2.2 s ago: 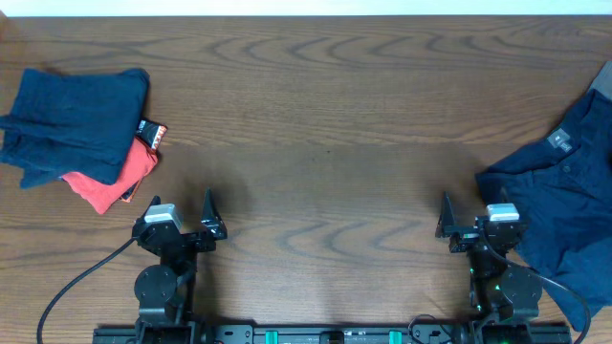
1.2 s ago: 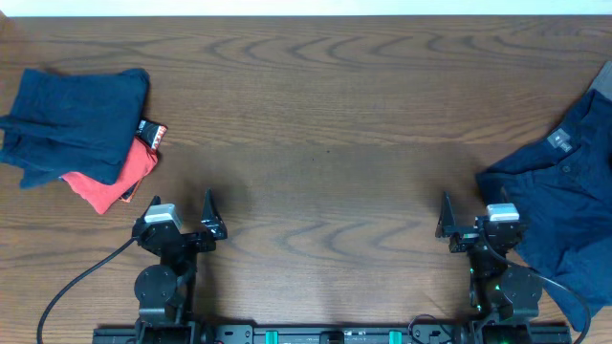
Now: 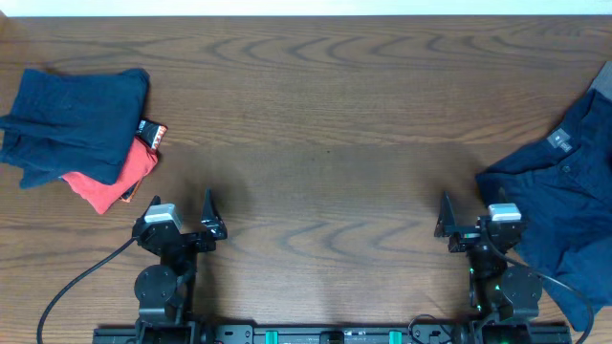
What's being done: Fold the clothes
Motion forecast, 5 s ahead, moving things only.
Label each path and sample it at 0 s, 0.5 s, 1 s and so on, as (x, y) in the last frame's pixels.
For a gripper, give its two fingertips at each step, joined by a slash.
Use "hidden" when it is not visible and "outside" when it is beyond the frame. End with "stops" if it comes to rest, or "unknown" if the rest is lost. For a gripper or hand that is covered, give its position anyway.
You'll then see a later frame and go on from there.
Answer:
navy blue shorts: (566, 202) (566, 202) (565, 201) (565, 199) (527, 193) (435, 178) (395, 185) (391, 183) (392, 183) (366, 175) (321, 162)
robot's left gripper: (160, 198)/(209, 192) (165, 205)/(214, 198) (168, 192)/(216, 184) (173, 195)/(220, 188) (173, 192)/(220, 185) (173, 193)/(220, 185) (175, 192)/(222, 185) (215, 203)/(254, 190) (262, 234)/(281, 228) (233, 169)/(234, 168) (194, 177)/(195, 176)
robot's right gripper: (445, 192)/(499, 189) (451, 189)/(505, 189) (464, 163)/(516, 169) (477, 178)/(513, 186) (473, 148)/(473, 148) (329, 145)/(330, 143) (321, 156)/(357, 136) (459, 156)/(510, 172) (498, 169)/(546, 197) (492, 169)/(539, 196) (482, 179)/(504, 188)

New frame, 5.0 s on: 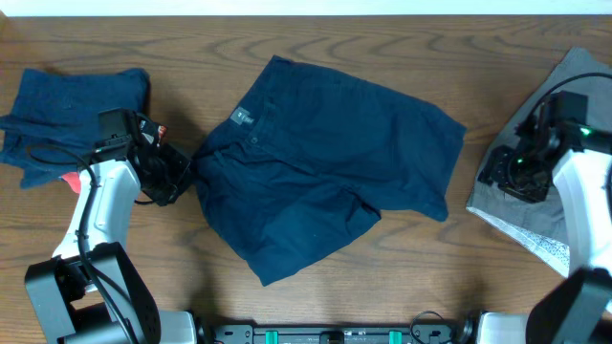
navy blue shorts: (321, 162) (323, 165) (323, 165) (323, 165) (323, 159) (323, 144) (323, 132) (326, 134) (329, 146) (327, 160) (327, 162)
grey shorts: (564, 162) (564, 162) (575, 166) (574, 174) stops
robot's left gripper: (194, 177)/(195, 176) (196, 183)/(197, 182) (197, 184)/(197, 183) (196, 184)/(197, 183) (196, 184)/(197, 184) (205, 161)/(206, 160) (209, 137)/(209, 137) (209, 145)/(210, 145) (211, 155)/(212, 154) (209, 165)/(210, 165) (209, 165)/(209, 164)
robot's right gripper: (482, 179)/(504, 188) (477, 180)/(482, 183) (547, 218)/(559, 230) (462, 174)/(492, 191) (425, 194)/(439, 200) (453, 115)/(453, 115) (429, 121)/(464, 136) (362, 188)/(396, 183) (370, 206)/(370, 206) (389, 121)/(405, 122) (392, 207)/(417, 207)

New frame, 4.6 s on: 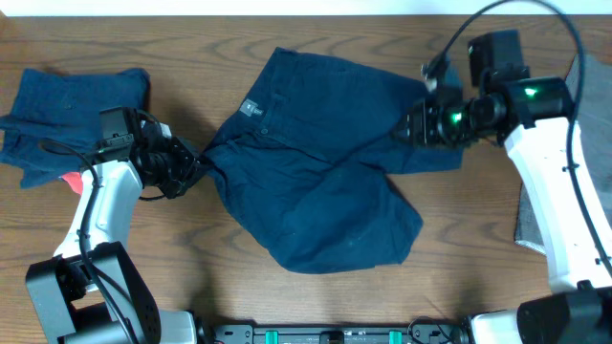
navy blue shorts: (327, 162) (327, 162) (340, 163) (338, 176) (346, 176) (340, 176) (340, 163) (340, 153) stops
robot's left gripper: (209, 165)/(210, 165) (209, 165)/(209, 164) (211, 175)/(212, 174) (216, 204)/(219, 200) (235, 210)/(239, 207) (234, 204)/(239, 201) (232, 178)/(242, 169) (229, 189)/(241, 180) (227, 194)/(239, 186) stops
robot's right gripper: (393, 140)/(409, 142) (389, 211)/(417, 210) (408, 235)/(408, 235) (445, 175)/(469, 180) (435, 155)/(440, 155) (419, 139)/(422, 140) (404, 108)/(423, 110) (425, 161)/(454, 166) (416, 226)/(436, 232) (404, 253)/(417, 259) (402, 244)/(413, 250)

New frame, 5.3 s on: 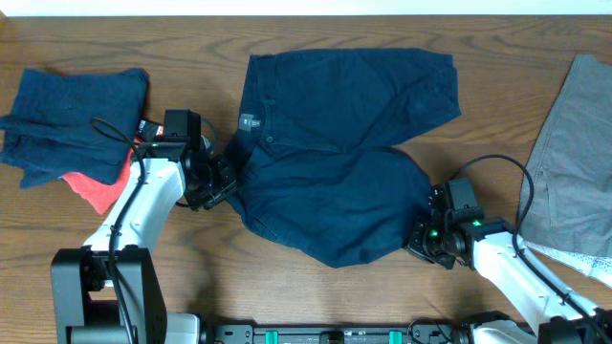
navy blue shorts: (338, 153) (342, 155) (348, 157) (348, 158) (347, 156) (346, 149) (357, 162) (384, 181) (394, 185) stops
robot's left gripper: (227, 195)/(239, 186) (226, 197)/(239, 189) (226, 202)/(239, 194) (226, 210)/(239, 201) (226, 210)/(239, 201) (236, 218)/(237, 218) (225, 203)/(226, 203) (203, 182)/(204, 182) (238, 187)/(244, 183) (281, 211)/(300, 203) (278, 227)/(297, 220)
robot's right gripper: (407, 246)/(407, 246) (433, 260)/(433, 260) (435, 265)/(448, 273) (421, 269)/(442, 284) (418, 253)/(430, 266) (453, 246)/(453, 246) (520, 198)/(520, 198) (546, 148)/(546, 148) (509, 139)/(509, 139) stops

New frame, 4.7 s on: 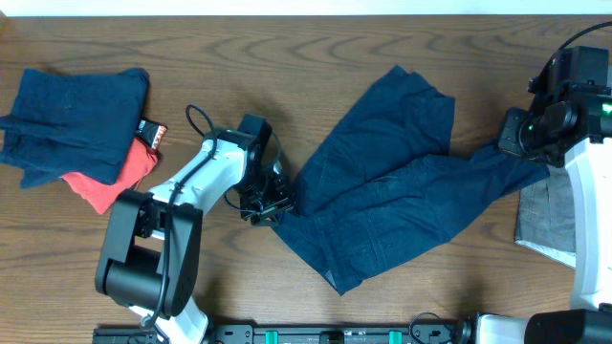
navy blue shorts: (394, 185) (394, 185) (382, 164) (369, 151) (369, 151) (369, 151) (370, 143) (369, 135) (358, 134) (348, 133) (340, 132)
robot's left gripper: (280, 223)/(299, 216) (284, 227)/(298, 221) (261, 163)/(261, 163) (252, 160)/(285, 146) (272, 159)/(295, 154) (285, 154)/(293, 152) (276, 165)/(276, 164) (242, 158)/(243, 158) (232, 145)/(233, 144) (223, 130)/(239, 120) (238, 133)/(256, 123)
robot's right gripper: (510, 143)/(510, 143) (510, 144)/(510, 144) (505, 142)/(505, 142) (492, 141)/(492, 141) (492, 142)/(492, 142) (492, 142)/(492, 142) (497, 137)/(497, 137) (489, 68)/(489, 68) (441, 52)/(441, 52) (415, 47)/(428, 48) (419, 90)/(423, 90)

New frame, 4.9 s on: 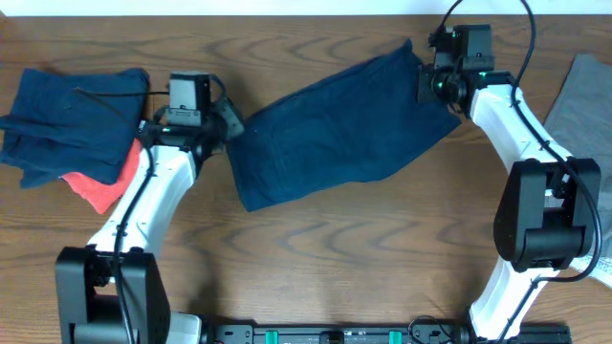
navy blue shorts: (339, 132) (345, 133) (350, 134) (350, 134) (341, 143) (333, 153) (312, 159) (296, 164) (294, 166) (300, 163) (307, 158)
robot's left gripper: (226, 128)/(244, 116) (251, 169)/(270, 160) (238, 188)/(276, 173) (239, 170)/(278, 157) (256, 168)/(273, 163) (251, 182)/(251, 182) (239, 173)/(240, 172) (231, 161)/(232, 161) (232, 151)/(233, 151) (244, 144)/(245, 144) (301, 121)/(302, 121)
robot's right gripper: (419, 82)/(424, 82) (419, 130)/(428, 131) (467, 179)/(467, 179) (473, 172)/(474, 172) (475, 150)/(475, 150) (414, 136)/(414, 136) (334, 171)/(334, 171) (267, 209)/(267, 209) (331, 146)/(331, 146) (370, 155)/(370, 155) (360, 168)/(360, 168)

